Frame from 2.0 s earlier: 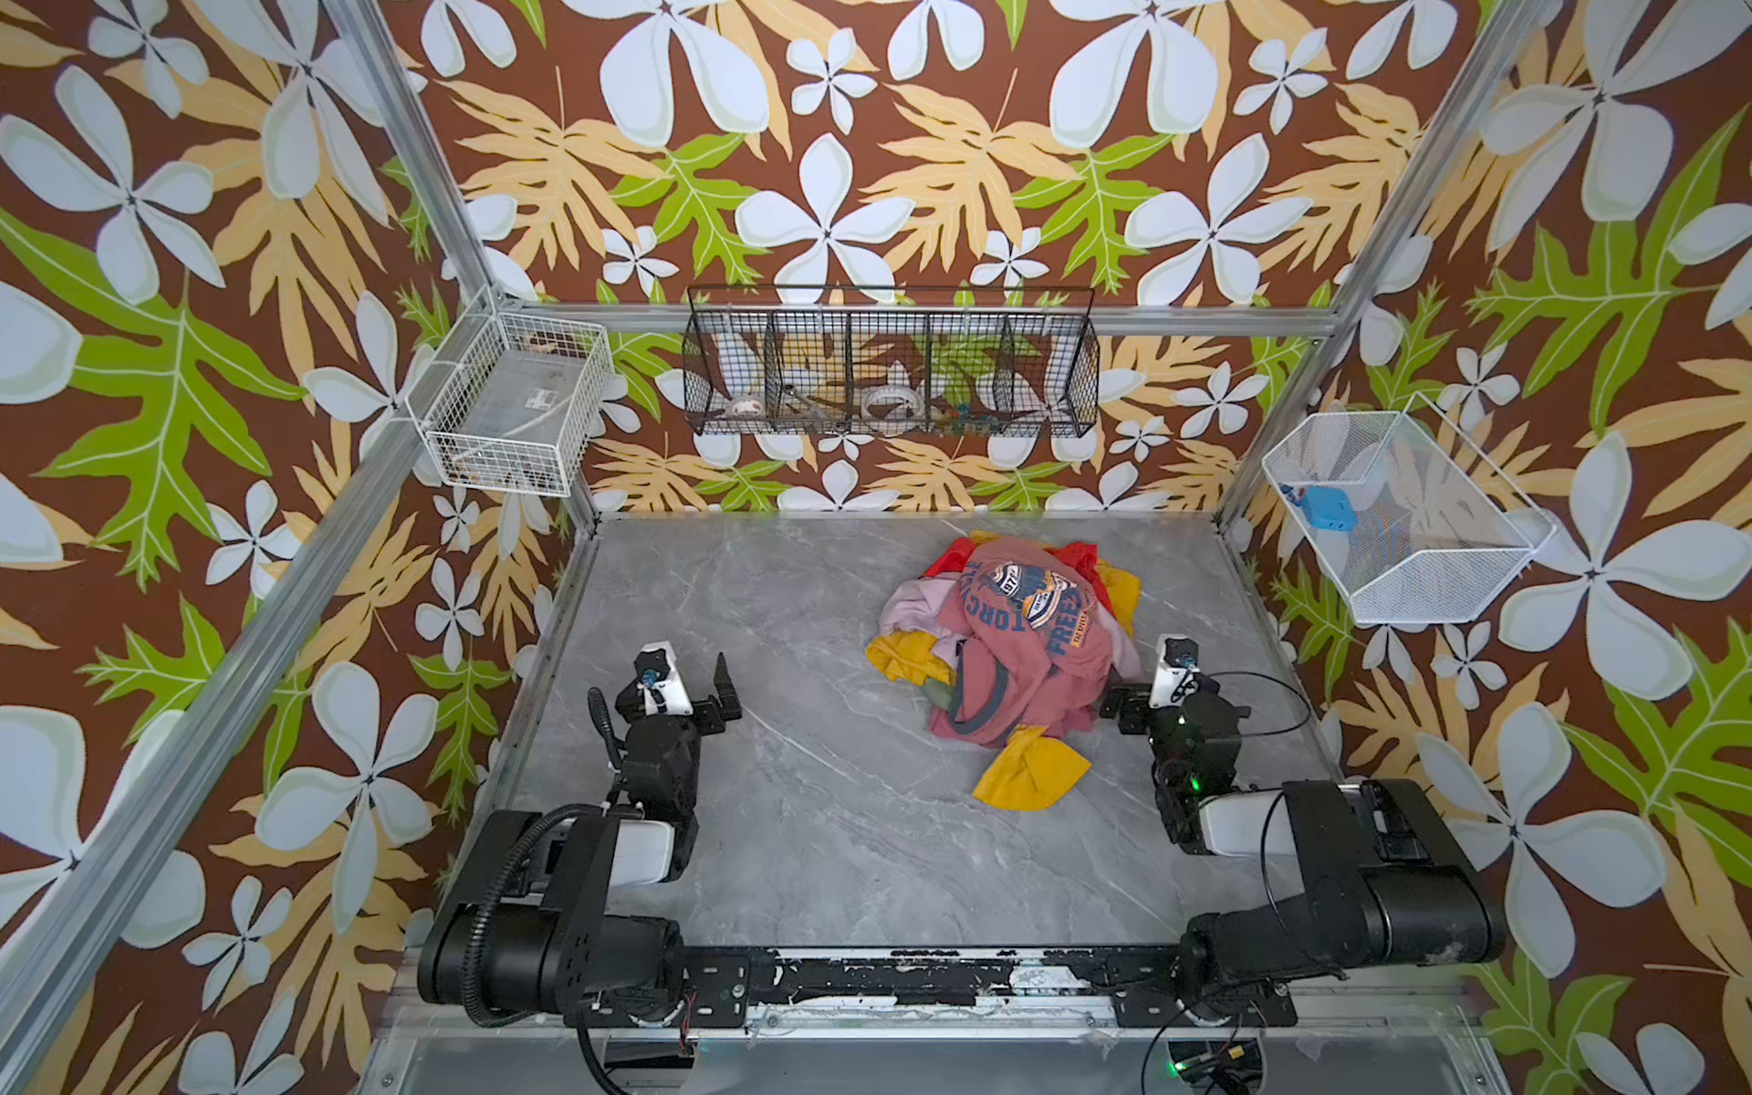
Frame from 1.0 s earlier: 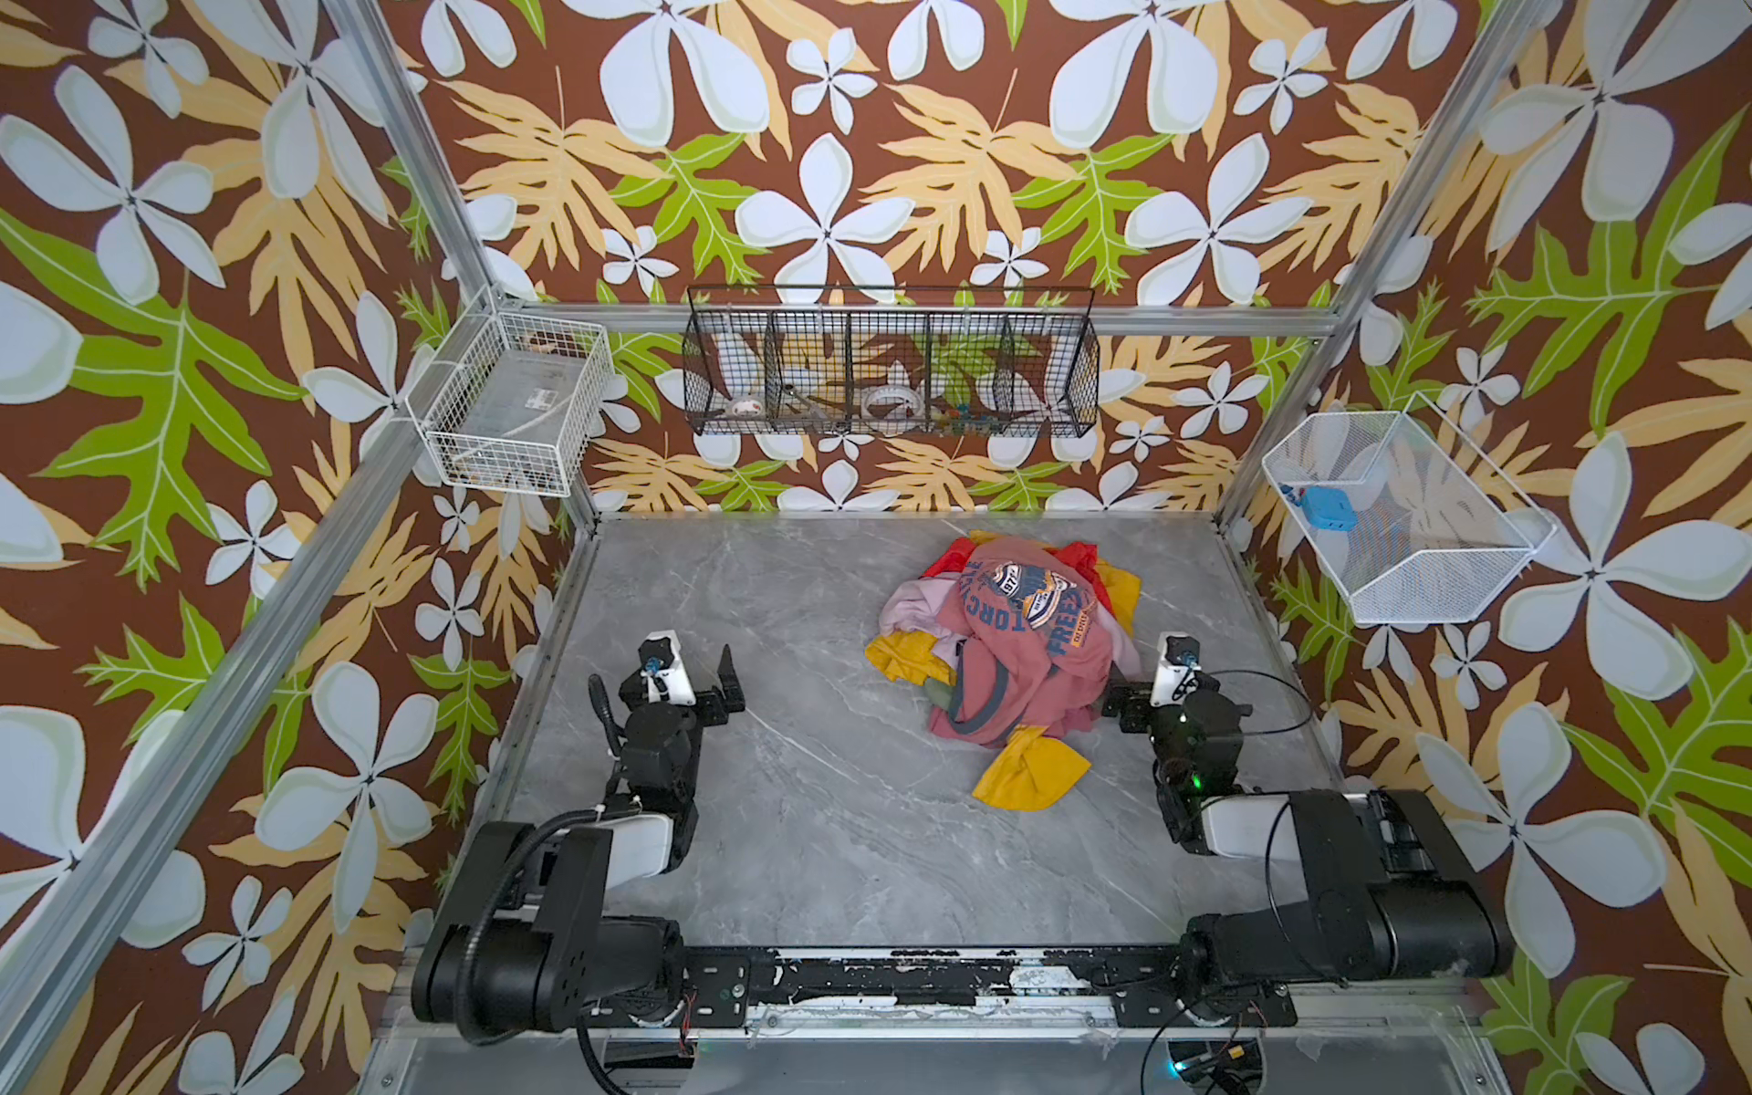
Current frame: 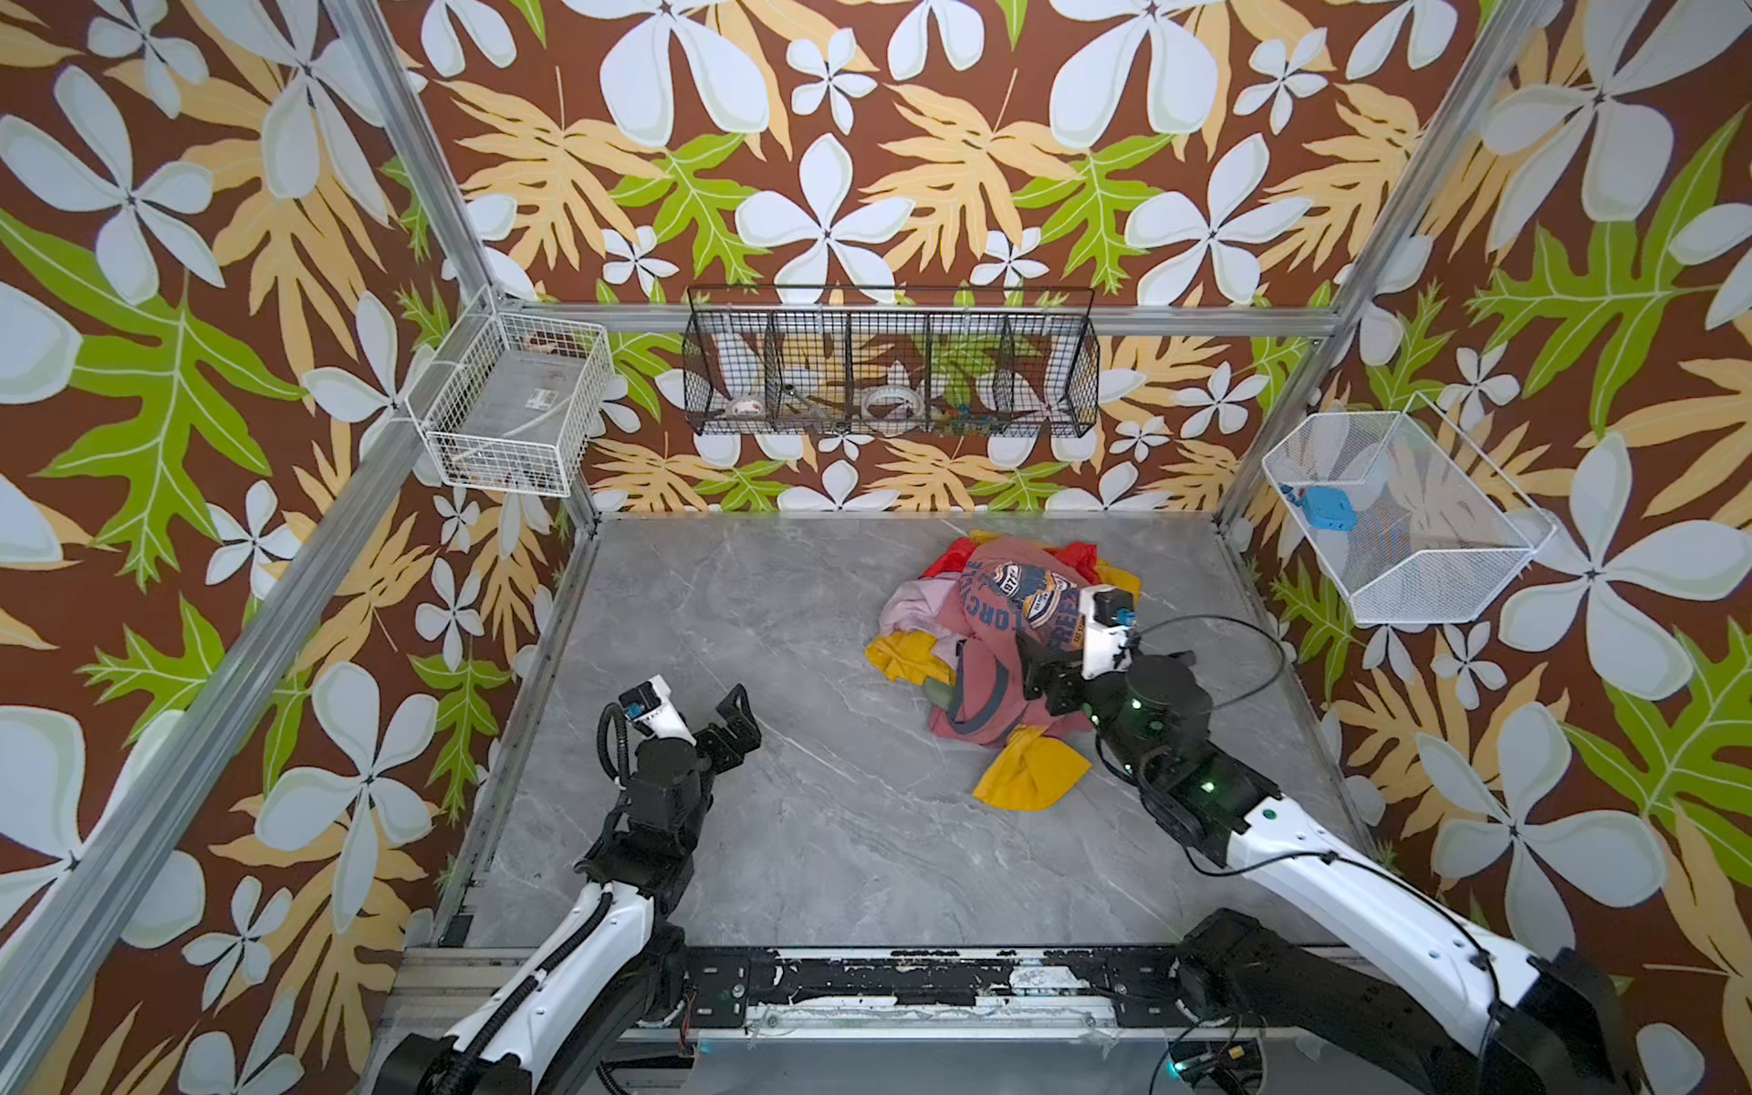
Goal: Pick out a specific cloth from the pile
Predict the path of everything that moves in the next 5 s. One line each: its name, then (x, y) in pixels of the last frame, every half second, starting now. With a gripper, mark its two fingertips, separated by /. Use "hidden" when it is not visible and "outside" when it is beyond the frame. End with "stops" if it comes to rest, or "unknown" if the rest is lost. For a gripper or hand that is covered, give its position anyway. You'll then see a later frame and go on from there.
light pink cloth: (964, 619) (964, 619) (964, 619) (964, 619) (964, 619) (964, 613) (952, 599) stops
robot's left gripper: (683, 715)/(741, 689) (682, 735)/(738, 704) (691, 737)/(746, 707) (692, 734)/(748, 705) (692, 735)/(748, 706) (693, 737)/(750, 709) (707, 727)/(762, 702) (788, 675)/(843, 674) (881, 610)/(929, 632) (918, 587)/(952, 602) (912, 575)/(915, 576)
robot's right gripper: (1018, 633)/(1080, 620) (902, 642)/(946, 603) (873, 620)/(898, 580) (889, 619)/(903, 578) (898, 601)/(901, 591) (905, 567)/(906, 566) (915, 527)/(916, 526) (917, 516)/(919, 515) (918, 553)/(920, 552) (933, 579)/(935, 578) (961, 603)/(999, 590)

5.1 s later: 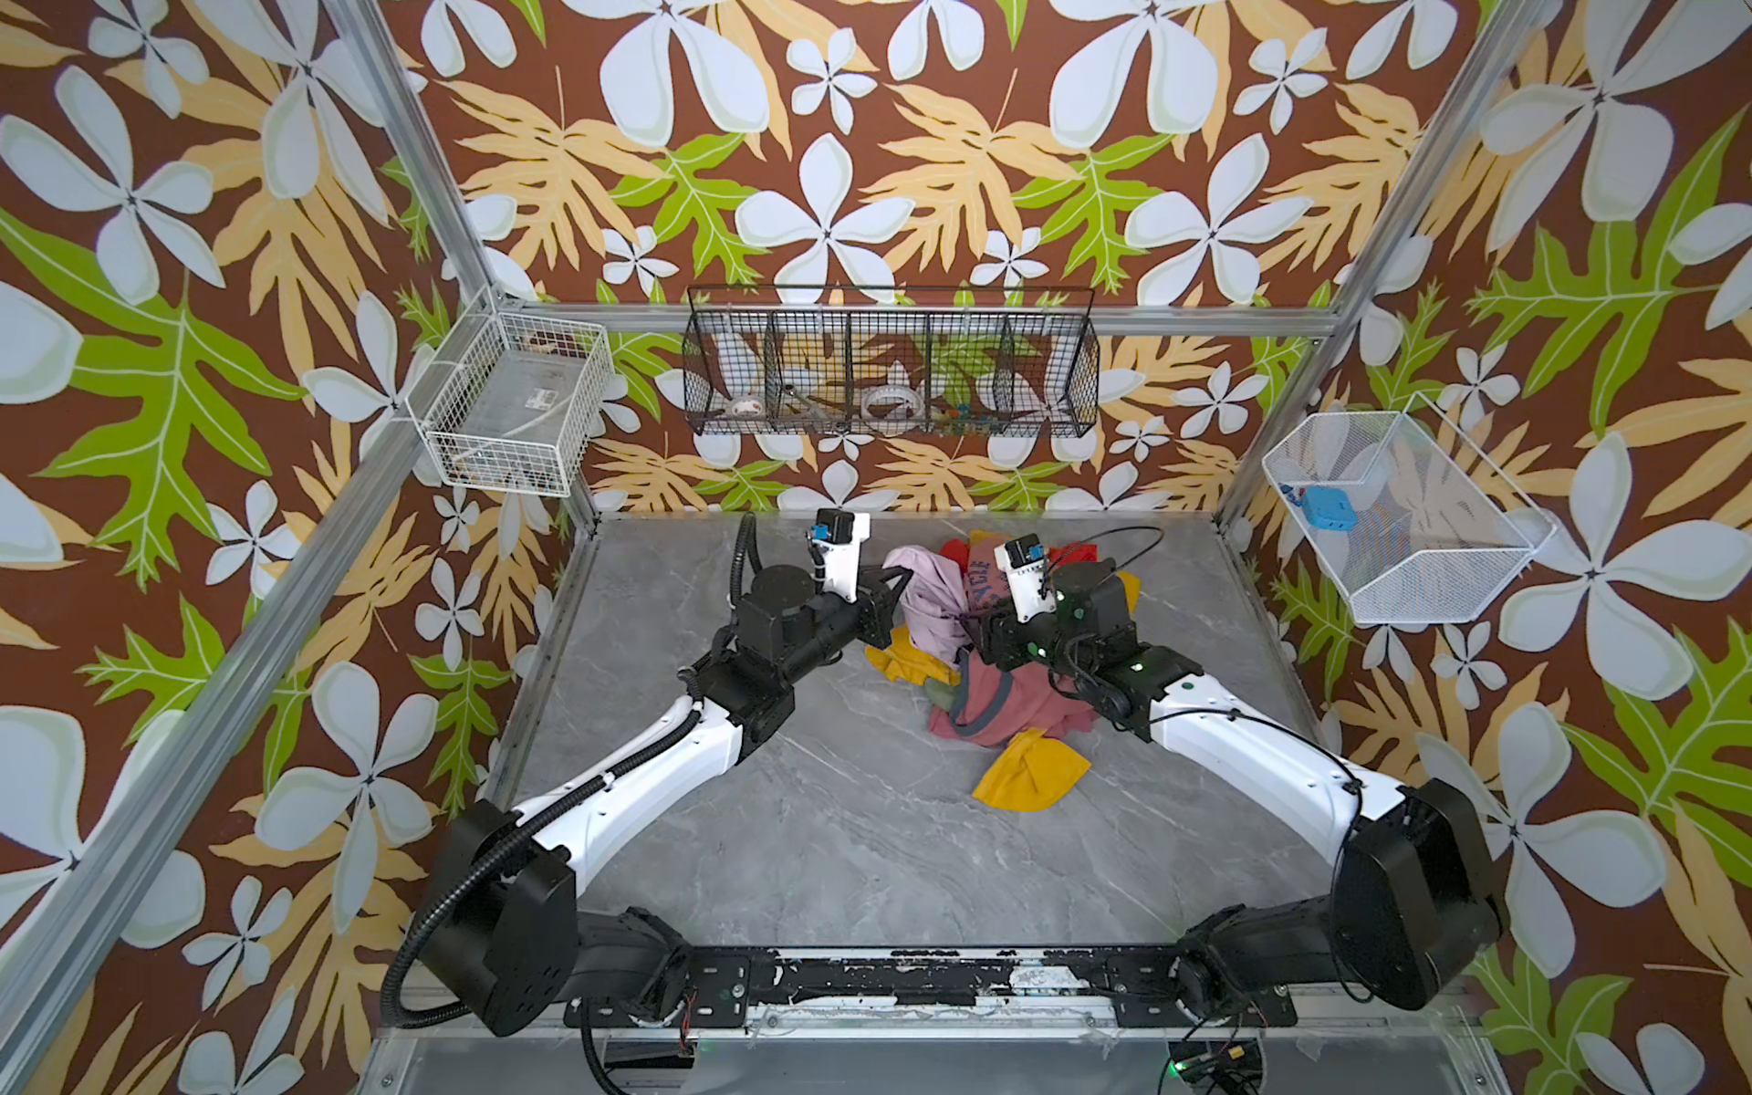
light pink cloth: (939, 600) (938, 598) (924, 582) (902, 569) (832, 569) (635, 619) (667, 657) (682, 667) (686, 689) (695, 709) (695, 709)
robot's left gripper: (907, 566)/(910, 567) (896, 552)/(899, 553) (838, 514)/(842, 515) (796, 473)/(801, 474) (701, 423)/(706, 423) (601, 425)/(607, 424) (650, 500)/(655, 499) (654, 558)/(657, 556) (635, 635)/(638, 633) (639, 705)/(642, 703) (605, 730)/(664, 687)
robot's right gripper: (962, 618)/(997, 605) (979, 639)/(1012, 633) (993, 640)/(1028, 635) (997, 641)/(1035, 636) (1001, 644)/(1043, 639) stops

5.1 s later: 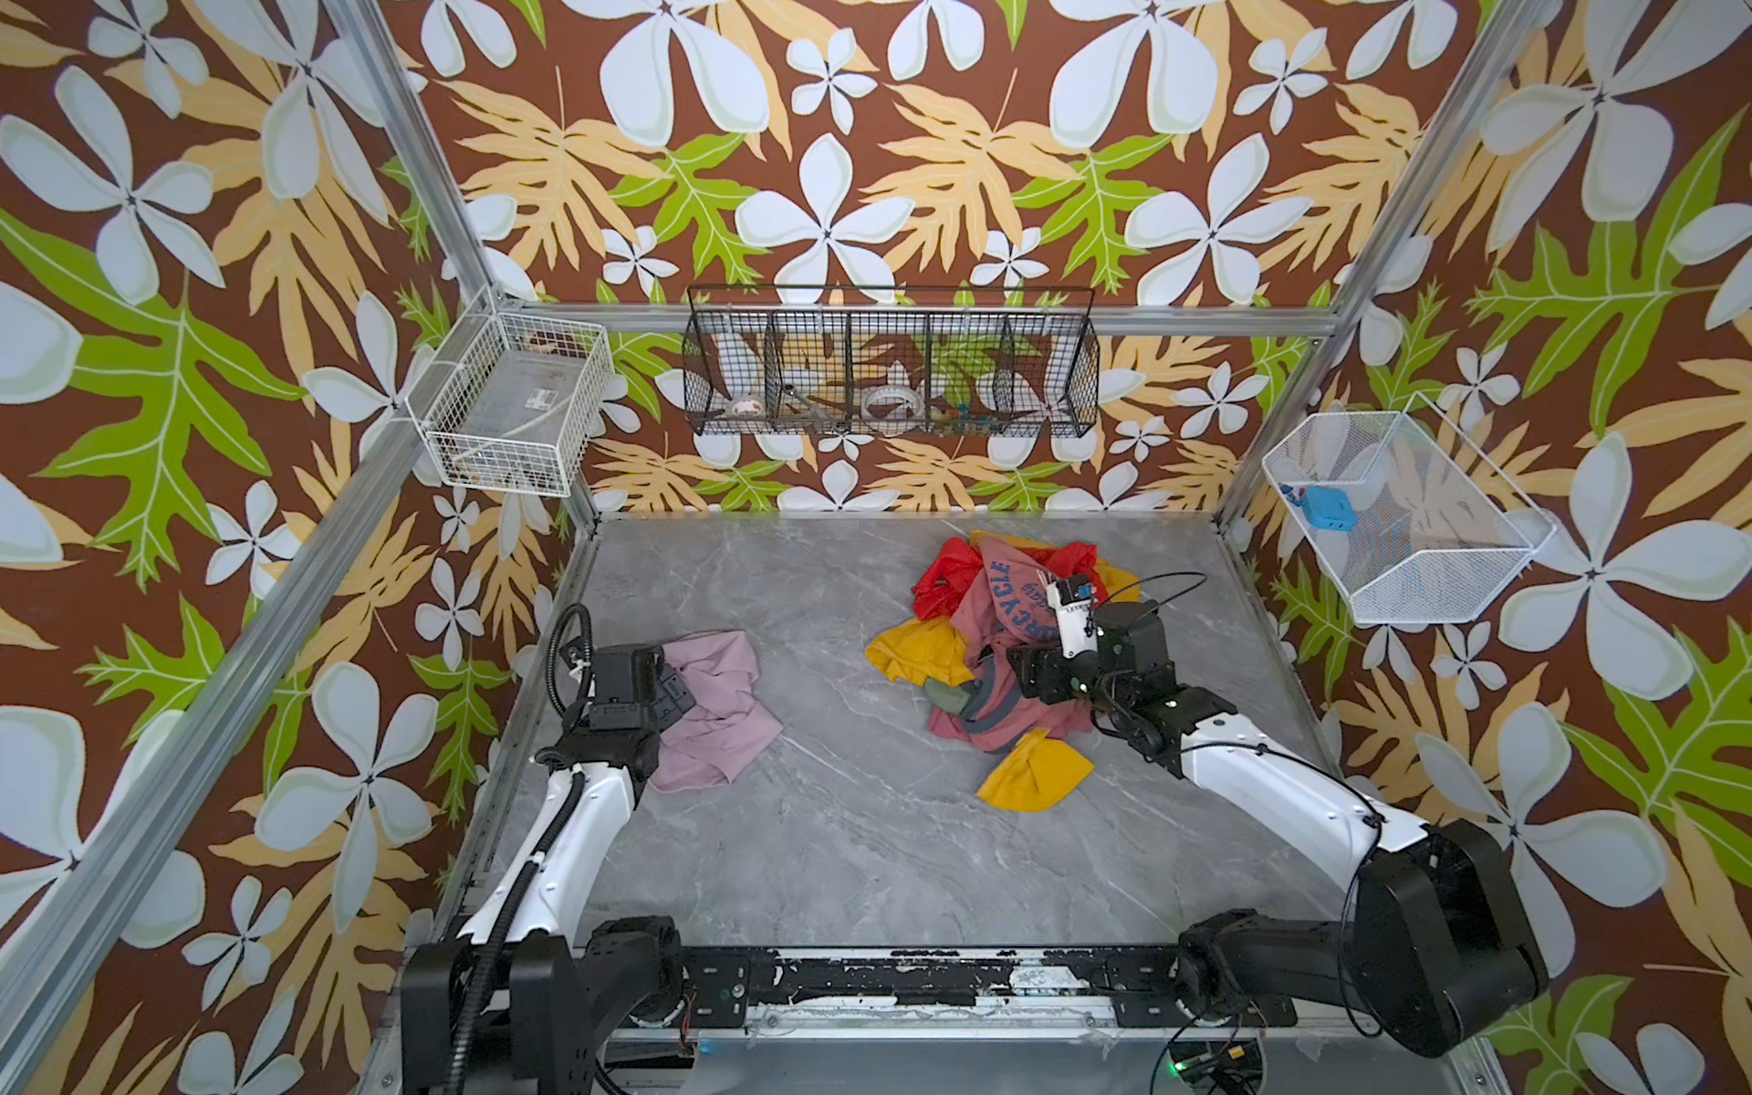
light pink cloth: (695, 709) (695, 709) (696, 712) (701, 711) (704, 702) (717, 668) (727, 641) stops
robot's left gripper: (602, 727)/(664, 683) (643, 683)/(716, 670) (688, 700)/(753, 713) (727, 705)/(756, 710) (747, 688)/(752, 689) (739, 625)/(745, 625) (722, 582)/(728, 582) (708, 580)/(714, 579) (707, 572)/(713, 570) (734, 632)/(738, 631) (734, 667)/(762, 657)
robot's right gripper: (1008, 653)/(1053, 643) (1010, 649)/(1059, 635) (1018, 660)/(1068, 643) (1023, 660)/(1074, 641) (1027, 660)/(1079, 641) (1027, 661)/(1079, 643) (1028, 659)/(1080, 641) (1029, 662)/(1080, 646) stops

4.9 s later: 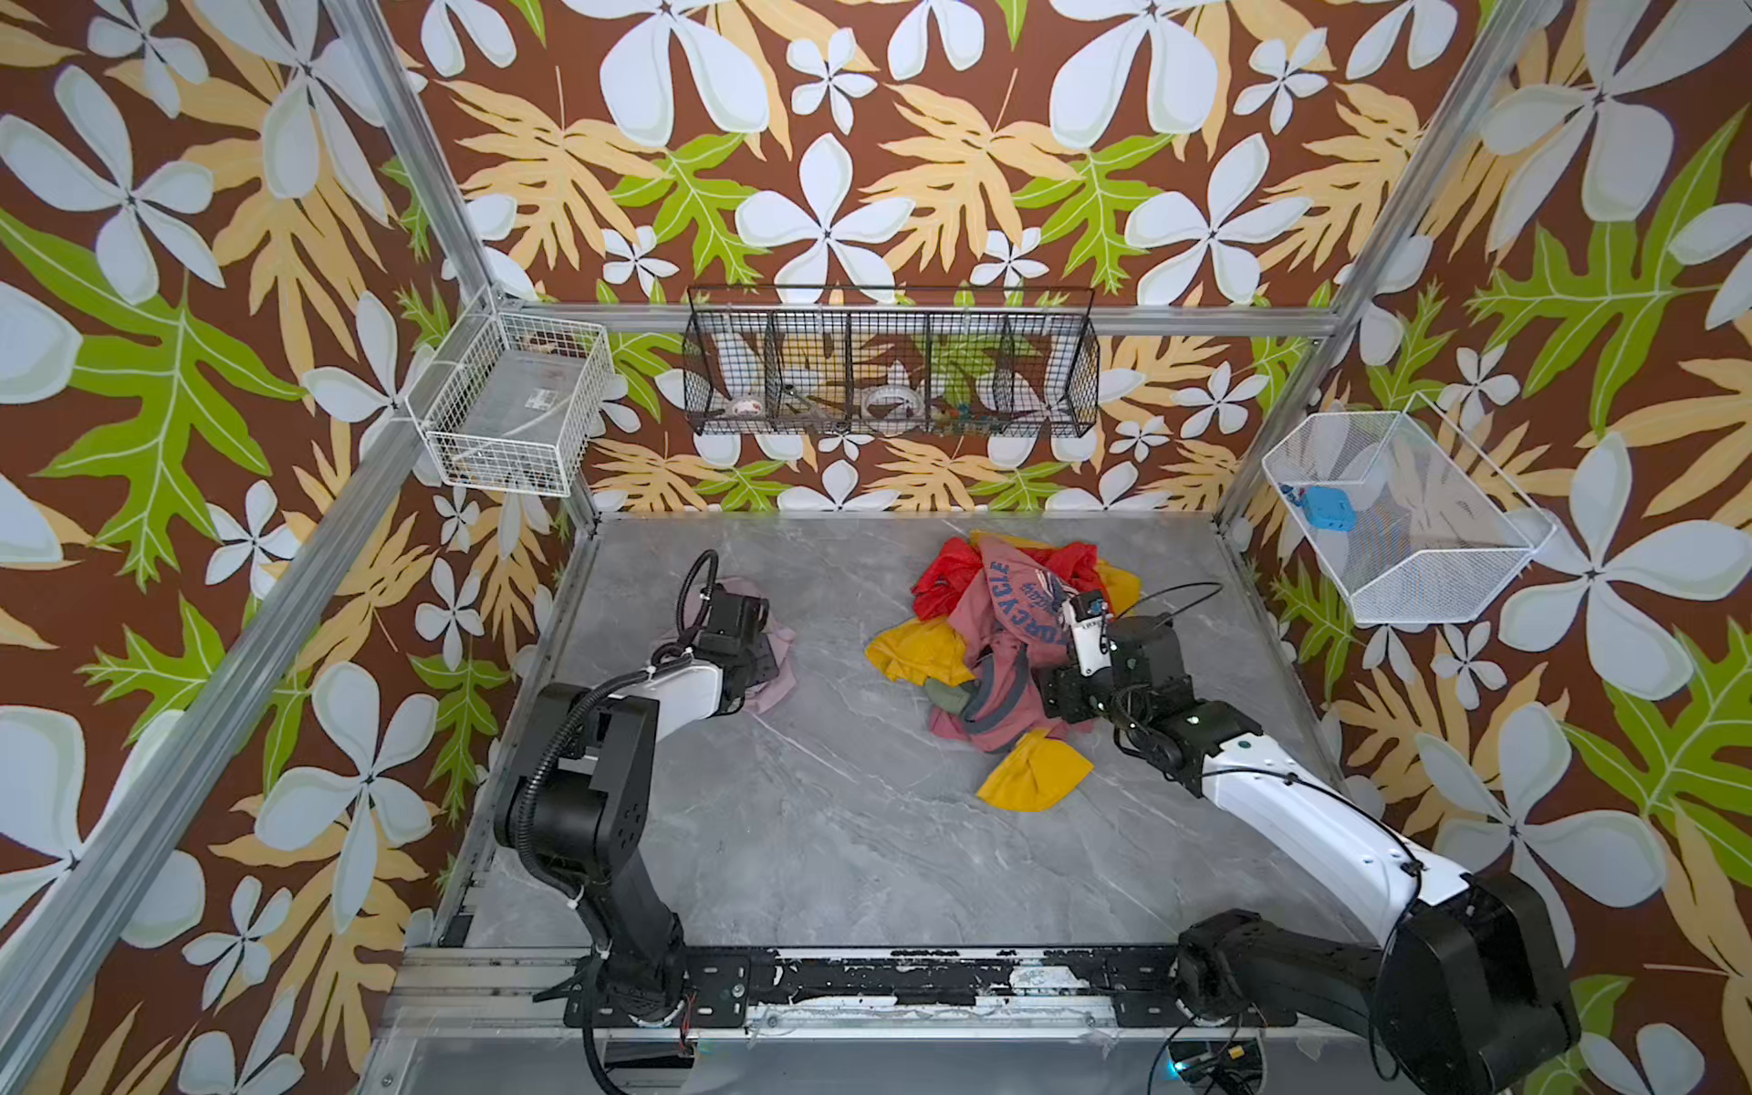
robot's left gripper: (739, 665)/(757, 659) (704, 671)/(748, 654) (711, 633)/(746, 627) (742, 652)/(759, 649) (752, 615)/(767, 611) (730, 618)/(775, 606) (696, 628)/(761, 609) (658, 653)/(726, 627) (633, 664)/(703, 634) (632, 669)/(704, 644) (646, 683)/(716, 669)
robot's right gripper: (1033, 672)/(1085, 659) (1037, 670)/(1089, 656) (1032, 667)/(1084, 653) (1040, 676)/(1093, 661) (1042, 672)/(1096, 657) (1047, 660)/(1102, 644) (1099, 650)/(1160, 645) (1122, 656)/(1183, 659) (1138, 658)/(1196, 664) (1109, 665)/(1175, 667) (1108, 664)/(1176, 665)

